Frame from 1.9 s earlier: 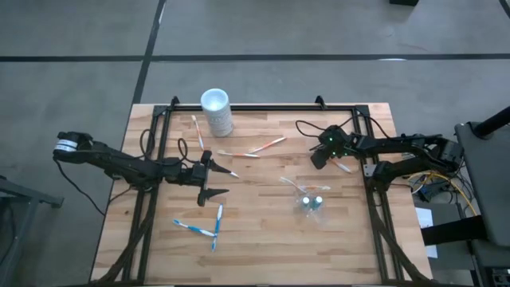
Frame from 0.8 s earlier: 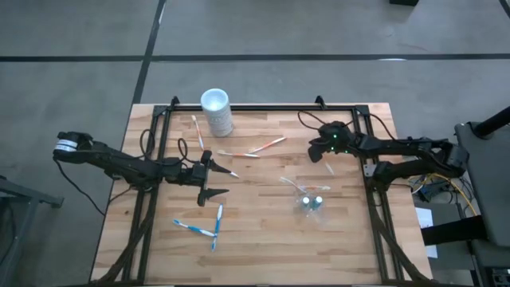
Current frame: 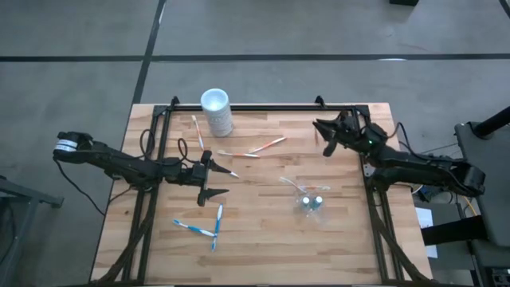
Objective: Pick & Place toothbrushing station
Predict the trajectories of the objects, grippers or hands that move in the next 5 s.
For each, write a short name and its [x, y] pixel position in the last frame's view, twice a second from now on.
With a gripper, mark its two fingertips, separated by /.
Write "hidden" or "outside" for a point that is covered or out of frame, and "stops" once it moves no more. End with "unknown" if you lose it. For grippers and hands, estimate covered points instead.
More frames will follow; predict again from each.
orange and white toothbrush: [316, 136] [319, 144] [312, 159] [307, 164] [302, 169] [298, 175] [297, 178] [298, 180] stops
robot's right gripper: [313, 121]/[313, 120] [317, 134]/[317, 133] [309, 148]/[308, 146] [302, 153]/[301, 151] [296, 156]/[295, 155] [291, 163]/[290, 161] [289, 167]/[288, 166] [289, 169]/[288, 166] [289, 168]/[287, 162] [291, 160]/[289, 154] [290, 154]/[289, 147]

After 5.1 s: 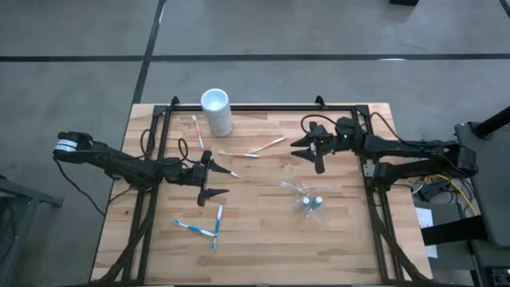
robot's right gripper: [291, 153]/[290, 146] [296, 139]/[296, 132] [285, 143]/[284, 136] [286, 131]/[283, 125] [285, 128]/[283, 121] [286, 129]/[285, 123] [285, 125]/[284, 119] [281, 127]/[280, 122] [281, 134]/[280, 129] [282, 137]/[281, 132] [285, 141]/[284, 136]

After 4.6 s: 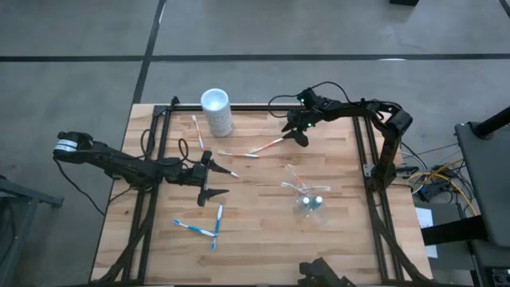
orange and white toothbrush: [267, 145] [267, 145] [267, 145] [267, 145] [266, 145] [266, 145] [267, 143] [267, 142] [272, 143] [279, 144] [286, 146]
robot's right gripper: [282, 138]/[281, 132] [285, 142]/[284, 136] [283, 140]/[283, 135] [283, 143]/[284, 139] [285, 145]/[284, 141] [284, 145]/[284, 142] [285, 143]/[285, 143] [286, 143]/[285, 143] [293, 145]/[293, 145] [301, 144]/[301, 144] [314, 154]/[314, 154]

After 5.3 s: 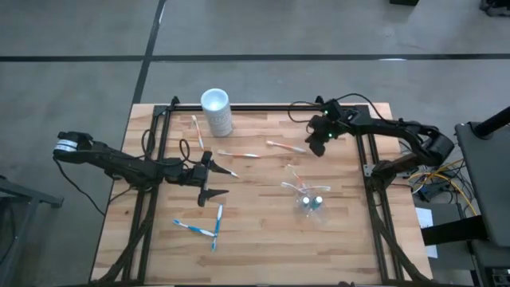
orange and white toothbrush: [286, 147] [286, 147] [286, 145] [286, 146] [289, 149] [295, 154] [307, 153] [315, 152] stops
robot's right gripper: [305, 142]/[305, 142] [301, 148]/[302, 146] [299, 151]/[300, 148] [300, 151]/[300, 151] [304, 156]/[304, 156] [309, 162]/[310, 162] [319, 164]/[320, 164] [325, 167]/[325, 166] [326, 167]/[326, 167] [325, 165]/[327, 164] [322, 158]/[326, 156]

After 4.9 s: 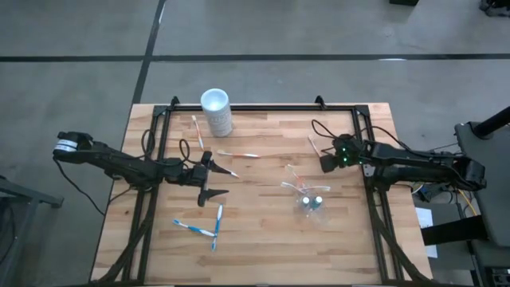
orange and white toothbrush: [318, 153] [319, 153] [319, 153] [319, 153] [319, 153] [319, 153] [324, 152] [327, 151] [328, 149] [326, 143] [321, 135]
robot's right gripper: [323, 162]/[326, 161] [320, 140]/[323, 138] [311, 139]/[316, 136] [309, 139]/[314, 136] [308, 140]/[313, 137] [308, 137]/[311, 135] [309, 138]/[311, 137] [310, 137]/[310, 137] [310, 137]/[310, 137] [310, 128]/[310, 128] [309, 109]/[309, 109]

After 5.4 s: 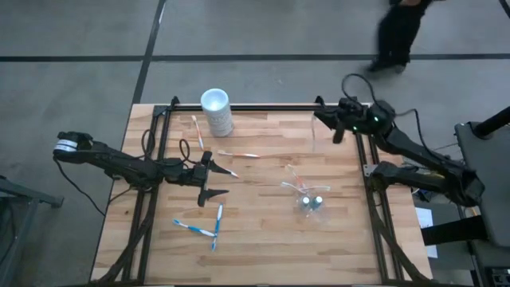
orange and white toothbrush: [313, 133] [313, 152] [310, 164] [307, 171] [304, 179] [304, 182] [304, 184] stops
robot's right gripper: [314, 113]/[314, 113] [317, 135]/[317, 135] [314, 147]/[314, 147] [307, 155]/[307, 155] [301, 161]/[301, 161] [299, 167]/[299, 167] [299, 168]/[298, 168] [300, 163]/[299, 159] [297, 150]/[297, 148] [323, 142]/[322, 139] [332, 151]/[332, 148]

